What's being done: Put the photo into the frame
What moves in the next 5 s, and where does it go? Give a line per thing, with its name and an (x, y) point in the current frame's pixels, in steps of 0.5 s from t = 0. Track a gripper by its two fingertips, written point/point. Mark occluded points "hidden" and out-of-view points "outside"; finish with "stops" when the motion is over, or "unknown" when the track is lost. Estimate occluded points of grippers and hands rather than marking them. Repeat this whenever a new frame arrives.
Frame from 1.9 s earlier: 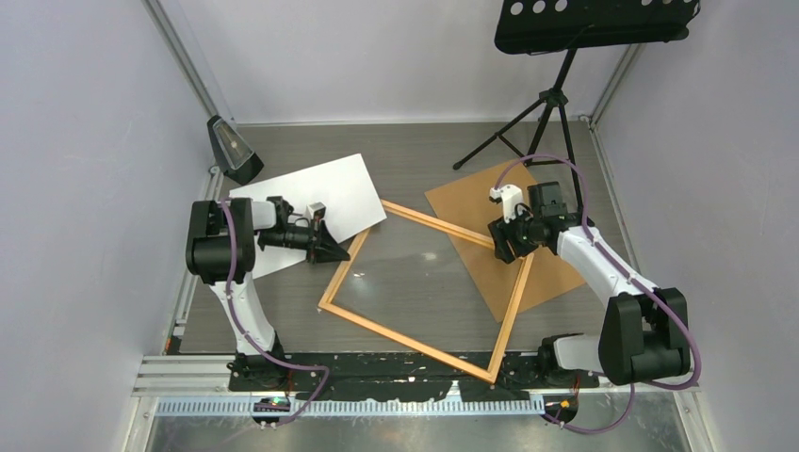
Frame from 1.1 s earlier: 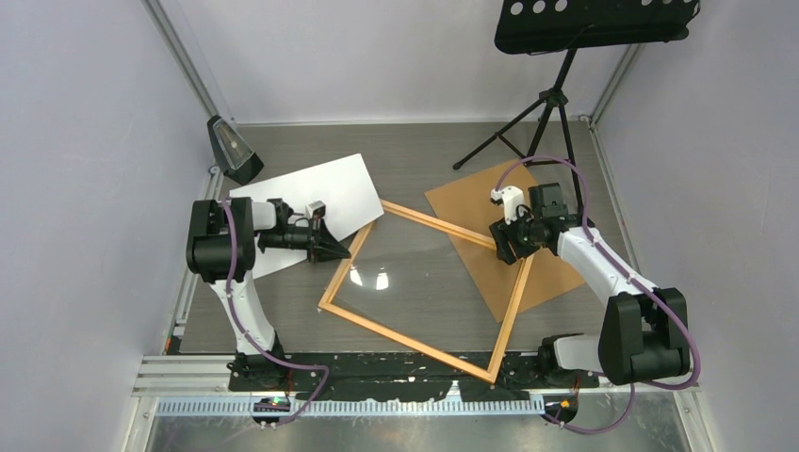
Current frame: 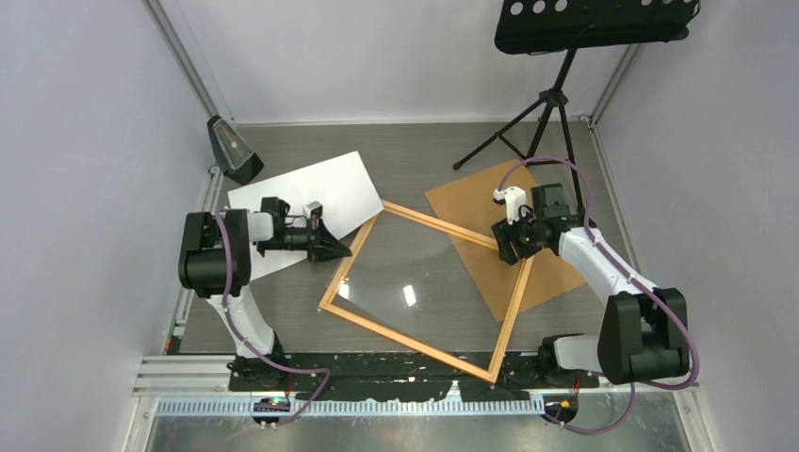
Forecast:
robot's right gripper: (501, 257)/(518, 246) (511, 261)/(529, 251) stops

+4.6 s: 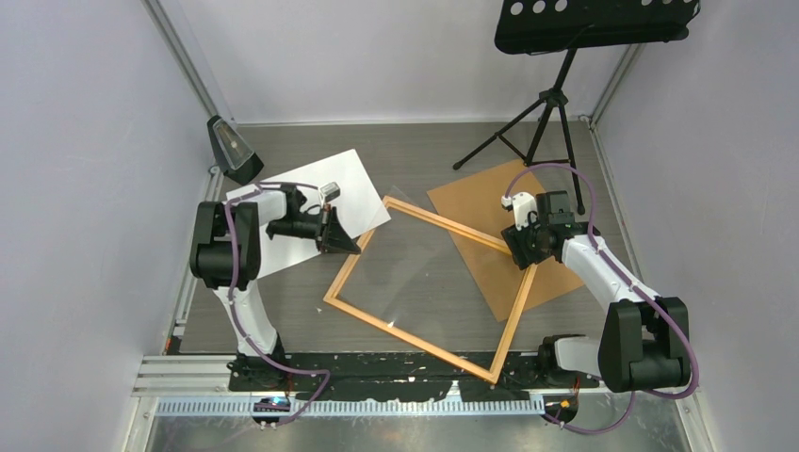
robot's left gripper: (361, 250)/(361, 250) (361, 252)/(361, 252) (364, 250)/(364, 250) (363, 247)/(363, 247) (366, 246)/(366, 246) (366, 249)/(366, 249) (367, 256)/(367, 256) (369, 261)/(368, 261) (371, 264)/(371, 264) stops
robot's right gripper: (516, 261)/(534, 250) (516, 261)/(534, 250) (516, 260)/(534, 250) (516, 261)/(534, 251) (516, 261)/(534, 251) (516, 261)/(534, 251) (523, 259)/(541, 251) (527, 258)/(546, 251) (527, 258)/(545, 252) (533, 259)/(546, 255) (533, 259)/(542, 256)

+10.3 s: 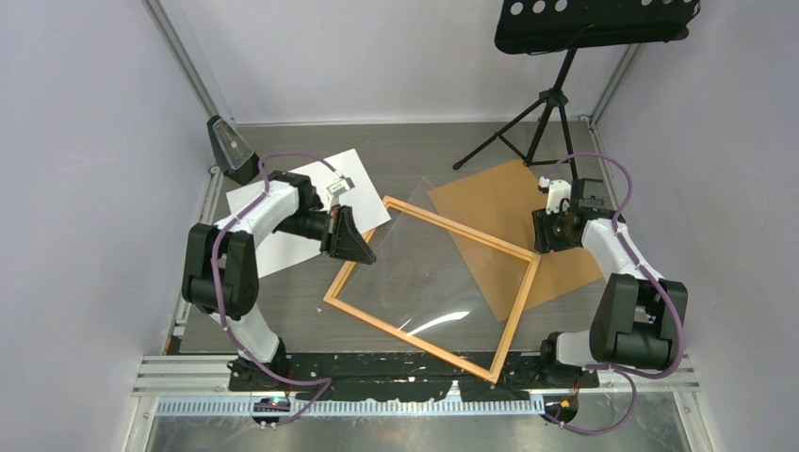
robot's right gripper: (537, 248)/(552, 245) (534, 248)/(550, 245) (509, 242)/(524, 234) (500, 250)/(514, 240) (503, 250)/(515, 241) (503, 253)/(515, 244) (505, 251)/(516, 244) stops

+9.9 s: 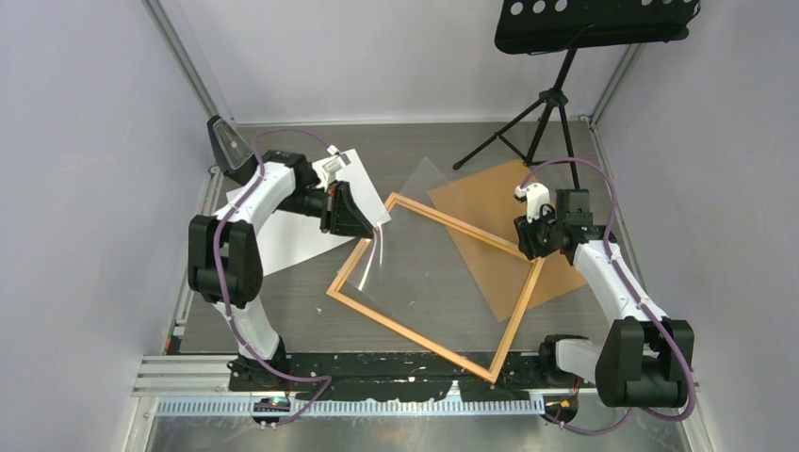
robot's left gripper: (374, 234)/(374, 234) (372, 231)/(372, 232) (372, 238)/(372, 238) (372, 239)/(372, 239) (371, 239)/(371, 239) (372, 238)/(372, 238) (376, 235)/(376, 235) (380, 239)/(380, 239) (378, 243)/(378, 243) (373, 251)/(374, 252) (372, 243)/(374, 245)
robot's right gripper: (520, 248)/(532, 242) (521, 248)/(533, 242) (522, 247)/(533, 241) (522, 247)/(534, 241) (522, 247)/(534, 241) (523, 247)/(534, 241) (512, 242)/(534, 228) (486, 241)/(500, 223) (480, 248)/(486, 231) (487, 238)/(487, 237) (489, 237)/(490, 236)

